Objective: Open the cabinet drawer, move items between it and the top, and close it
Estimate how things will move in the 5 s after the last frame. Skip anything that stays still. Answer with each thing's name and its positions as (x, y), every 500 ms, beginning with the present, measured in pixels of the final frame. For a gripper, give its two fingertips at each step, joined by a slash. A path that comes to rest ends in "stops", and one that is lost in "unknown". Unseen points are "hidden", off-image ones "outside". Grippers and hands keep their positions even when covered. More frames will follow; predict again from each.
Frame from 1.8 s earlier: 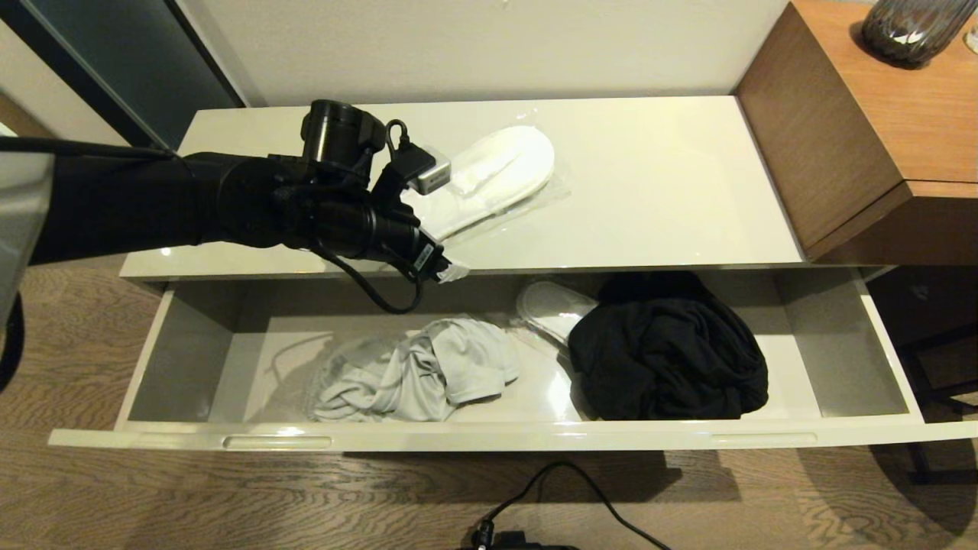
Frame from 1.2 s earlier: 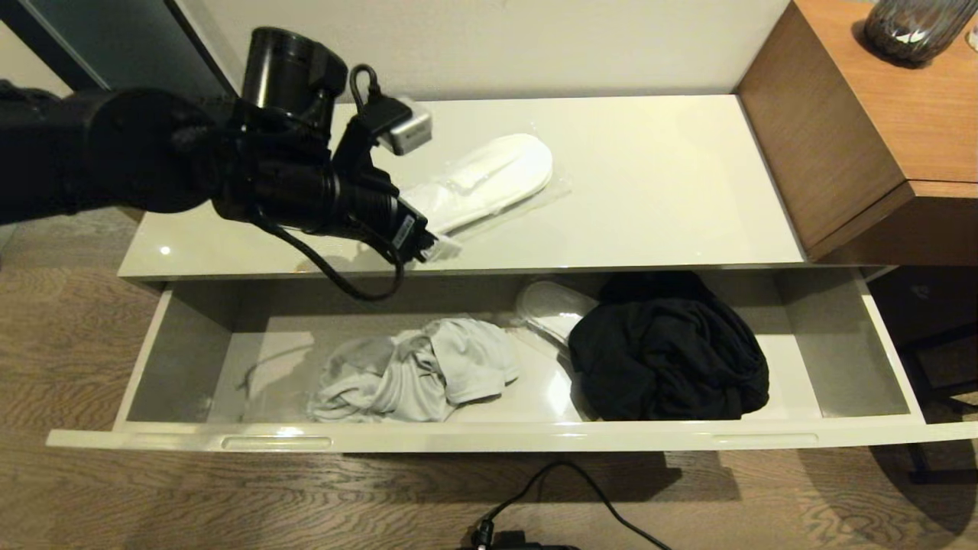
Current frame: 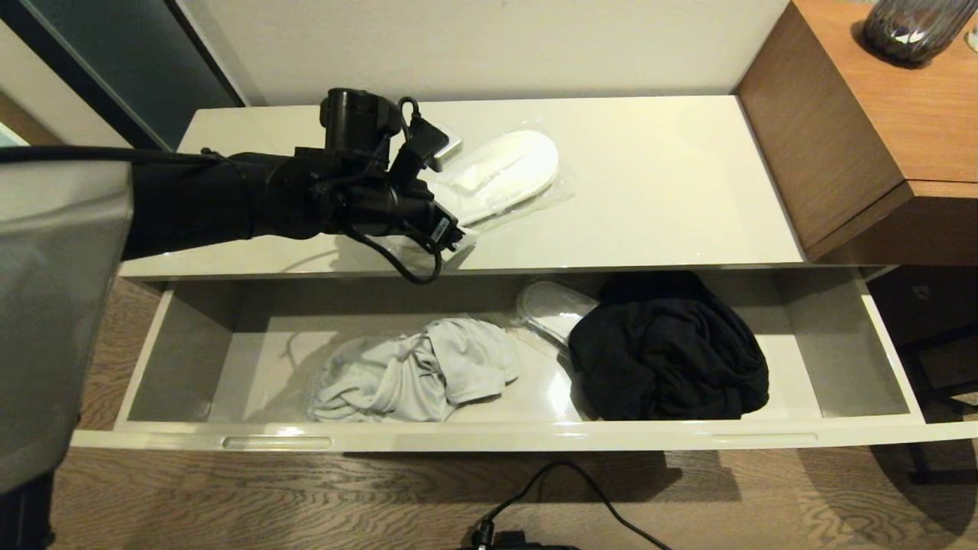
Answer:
white slippers in plastic bag: (469, 194) (469, 194) (470, 198) (476, 211) (478, 225) (499, 275) (524, 353) (562, 370) (639, 377) (642, 395) (604, 377)
robot's left gripper: (427, 200)/(477, 241) (426, 209)/(476, 249) (435, 231)/(462, 253) (438, 241)/(465, 259) (449, 240)/(455, 244) (466, 305)/(473, 310) (490, 385)/(495, 392) (525, 406)/(531, 413) (602, 395)/(608, 401) (612, 416)/(617, 422) (588, 396)/(593, 401)

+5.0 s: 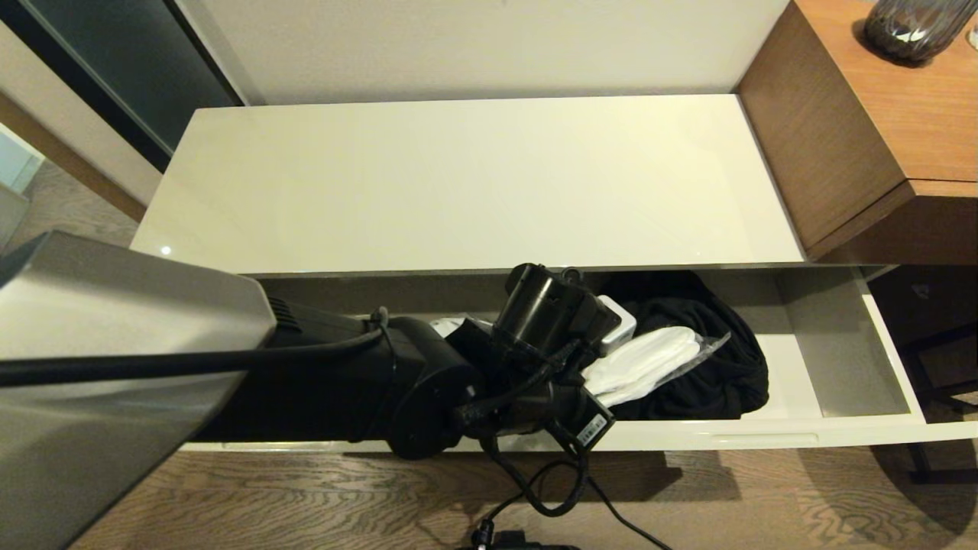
white slippers in plastic bag: (604, 377) (592, 374) (578, 373) (556, 383) stops
robot's left gripper: (588, 396)/(593, 401) (572, 386)/(577, 391) (552, 375)/(578, 400) (538, 353)/(588, 399) (515, 323)/(578, 376) (317, 239)/(394, 267) (192, 228)/(287, 238) (97, 283)/(181, 273) (59, 329)/(64, 328) (8, 430)/(13, 429) outside

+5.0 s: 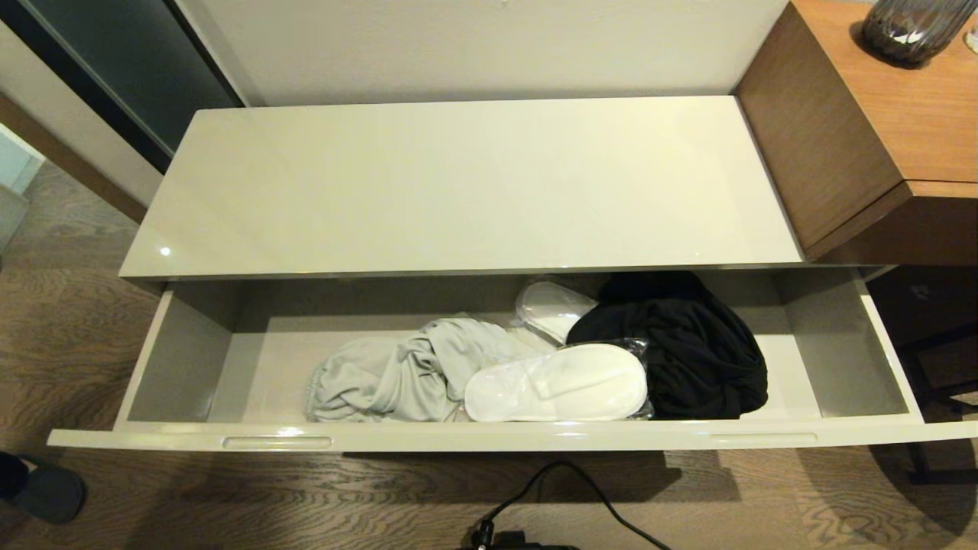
robot's right gripper: outside outside outside outside outside outside outside outside outside (830, 416)/(831, 415) outside

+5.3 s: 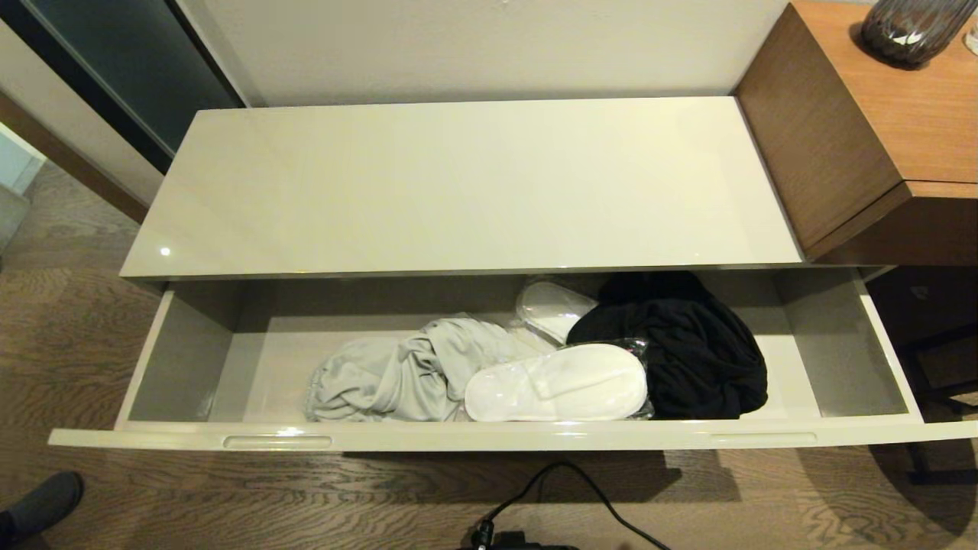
robot's right gripper: outside (904, 349)/(905, 349) (764, 317)/(765, 316) (700, 291)/(705, 291) (729, 311)/(775, 304) (743, 338)/(803, 330) (750, 332)/(787, 307) (723, 340)/(741, 300) (701, 378)/(708, 328) (689, 375)/(698, 326) (702, 357)/(713, 307)

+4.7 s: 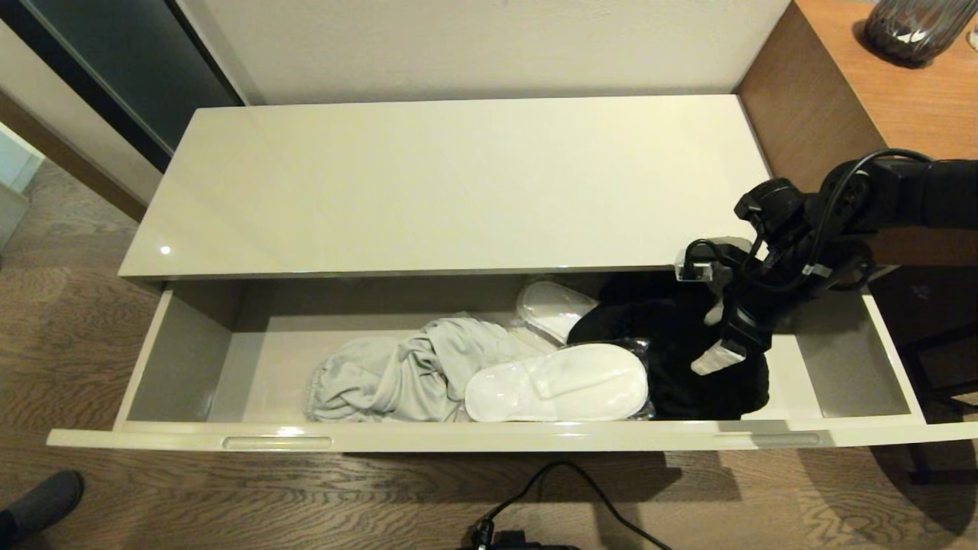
black garment: (668, 351) (668, 351) (668, 351) (668, 351) (669, 351) (669, 351) (671, 349) (673, 347) (680, 342) (690, 334) (702, 320)
robot's right gripper: (691, 367)/(700, 319) (709, 353)/(721, 302) (686, 357)/(702, 306) (680, 365)/(696, 313) (664, 365)/(684, 312) (659, 367)/(682, 312) (663, 363)/(679, 326) (673, 332)/(675, 328) (684, 313)/(686, 310) (700, 291)/(703, 287) (722, 261)/(725, 257)

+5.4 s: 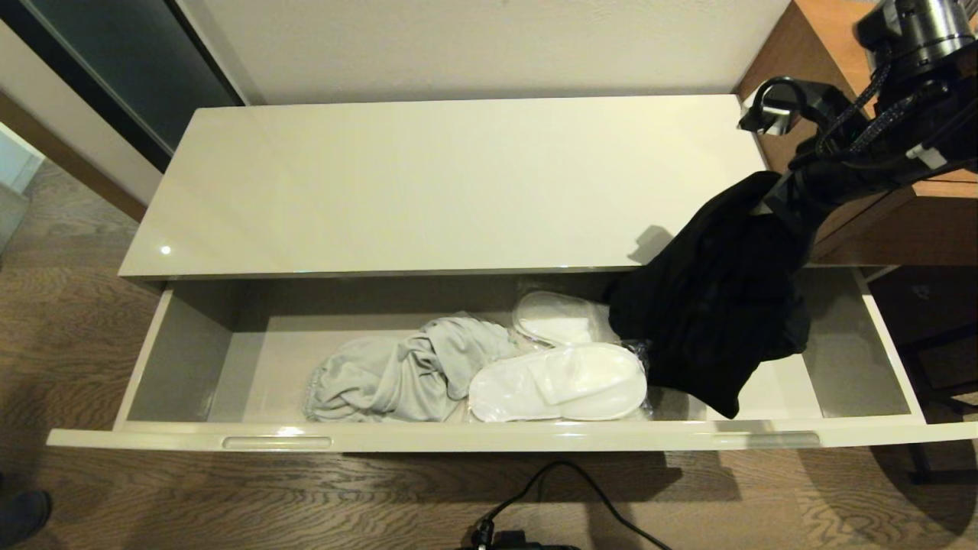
black garment: (718, 296) (723, 259) (727, 221) (740, 182) (789, 134) (799, 132) (810, 129) (802, 130) (814, 127) (826, 120) (827, 115)
robot's right gripper: (742, 201)/(745, 196) (746, 155)/(751, 151) (772, 91)/(779, 87) (814, 32)/(822, 27) outside outside outside outside outside outside outside

